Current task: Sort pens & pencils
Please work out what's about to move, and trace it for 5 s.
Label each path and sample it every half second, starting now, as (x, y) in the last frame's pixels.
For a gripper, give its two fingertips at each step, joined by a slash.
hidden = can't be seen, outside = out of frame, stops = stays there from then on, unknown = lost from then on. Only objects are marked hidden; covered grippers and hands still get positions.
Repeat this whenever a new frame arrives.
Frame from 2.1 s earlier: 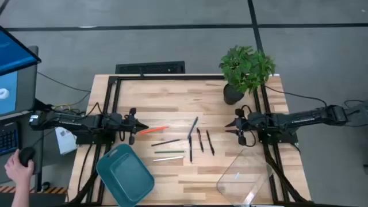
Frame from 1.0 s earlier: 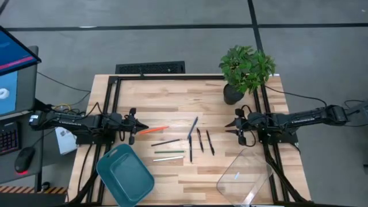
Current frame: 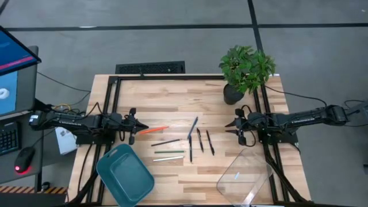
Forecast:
robot's left gripper: (149, 128)/(149, 128) (149, 128)/(149, 128) (149, 128)/(149, 128) (149, 128)/(149, 128) (149, 128)/(149, 128) (149, 127)/(149, 127) (149, 125)/(149, 125) (149, 120)/(149, 120) (150, 119)/(150, 119) (149, 114)/(149, 114) (150, 116)/(150, 116)
robot's right gripper: (225, 131)/(225, 126) (225, 131)/(225, 126) (225, 131)/(225, 126) (225, 130)/(224, 126) (224, 130)/(224, 126) (223, 126)/(223, 121) (222, 125)/(222, 120) (222, 124)/(222, 120) (221, 118)/(222, 113) (221, 110)/(221, 105) (217, 111)/(218, 106)

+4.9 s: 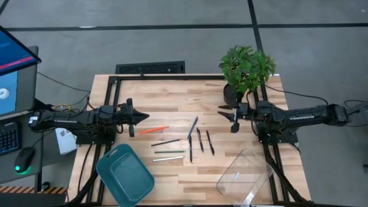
robot's left gripper: (150, 116)/(150, 116) (150, 115)/(150, 115) (149, 110)/(149, 110) (155, 113)/(155, 113) (158, 119)/(158, 119) (159, 122)/(159, 122) (159, 123)/(159, 123) stops
robot's right gripper: (218, 111)/(218, 106) (214, 111)/(215, 106) (211, 109)/(212, 104) (203, 108)/(204, 103) (203, 113)/(204, 108) (203, 122)/(203, 118) (204, 125)/(204, 120) (207, 130)/(206, 126) (203, 131)/(202, 126) (196, 129)/(195, 124) (196, 126)/(196, 122)

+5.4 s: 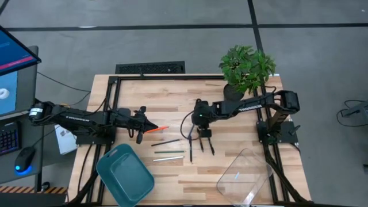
robot's right gripper: (196, 125)/(195, 120) (194, 123)/(193, 119) (195, 126)/(196, 122) (200, 123)/(203, 120) (205, 128)/(208, 126) (207, 134)/(210, 132) (209, 135)/(213, 133) (208, 137)/(211, 135) (210, 138)/(213, 136) (207, 139)/(210, 137) (204, 141)/(207, 138)

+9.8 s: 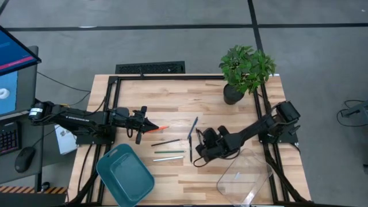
black pen: (205, 139) (208, 130) (209, 131) (215, 142) (228, 160) (239, 171) (246, 175) (247, 177) (239, 178) stops
robot's right gripper: (203, 136)/(204, 135) (204, 127)/(205, 126) (205, 126)/(206, 125) (209, 140)/(210, 138) (221, 160)/(221, 158) (243, 180)/(242, 178) (244, 178)/(244, 175) (242, 173)/(242, 169) (232, 154)/(232, 151) (220, 130)/(222, 128) (214, 123)/(216, 121)

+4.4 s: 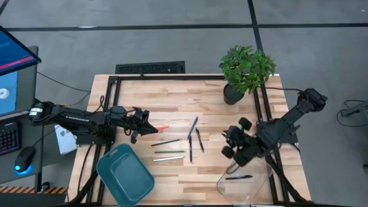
robot's left gripper: (158, 131)/(158, 131) (159, 131)/(159, 131) (159, 129)/(159, 129) (160, 127)/(160, 127) (160, 125)/(160, 125) (160, 127)/(159, 128) (160, 122)/(160, 124) (157, 124)/(158, 126) (155, 122)/(156, 124) (157, 125)/(157, 127) (160, 125)/(161, 127)
robot's right gripper: (222, 133)/(224, 131) (215, 124)/(216, 122) (211, 123)/(213, 120) (207, 121)/(209, 119) (203, 125)/(207, 121) (202, 126)/(206, 121) stops

